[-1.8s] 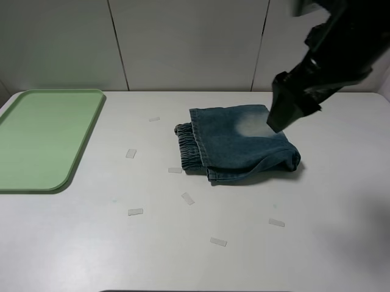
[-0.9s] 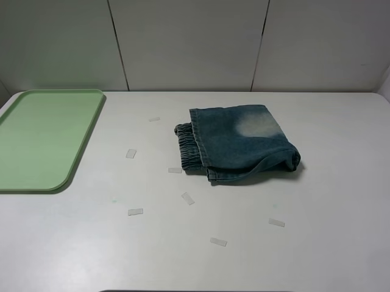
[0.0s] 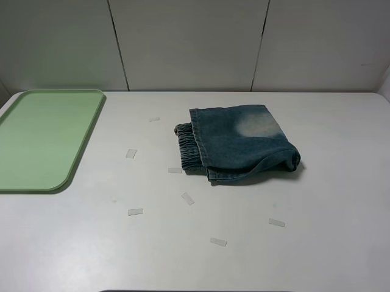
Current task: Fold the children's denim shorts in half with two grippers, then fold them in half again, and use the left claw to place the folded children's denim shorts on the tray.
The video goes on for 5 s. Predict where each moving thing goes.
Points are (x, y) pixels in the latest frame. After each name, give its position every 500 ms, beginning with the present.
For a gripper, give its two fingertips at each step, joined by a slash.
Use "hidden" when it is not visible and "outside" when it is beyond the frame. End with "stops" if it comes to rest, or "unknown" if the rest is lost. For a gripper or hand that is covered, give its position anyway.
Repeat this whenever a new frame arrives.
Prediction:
left gripper: outside outside outside outside outside (30, 122)/(83, 118) (105, 123)/(151, 121) (170, 142)/(215, 140) (177, 156)/(220, 148) (180, 157)/(219, 148) (183, 156)/(217, 146)

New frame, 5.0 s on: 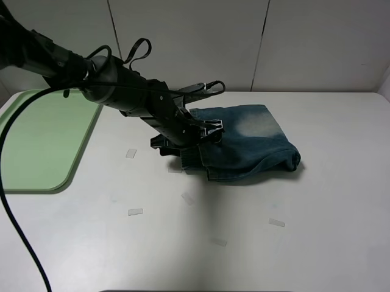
folded blue denim shorts: (238, 144) (241, 143) (243, 142) (222, 142) (171, 141) (124, 134) (77, 128) (53, 125) (44, 123) (38, 124) (38, 127)
left gripper: (183, 156)/(217, 146) (192, 151)/(209, 145) (199, 147)/(204, 144) (178, 133)/(183, 131) (132, 121)/(137, 119) (81, 116)/(87, 114) (31, 111)/(36, 110) outside outside outside (0, 109)/(15, 102)

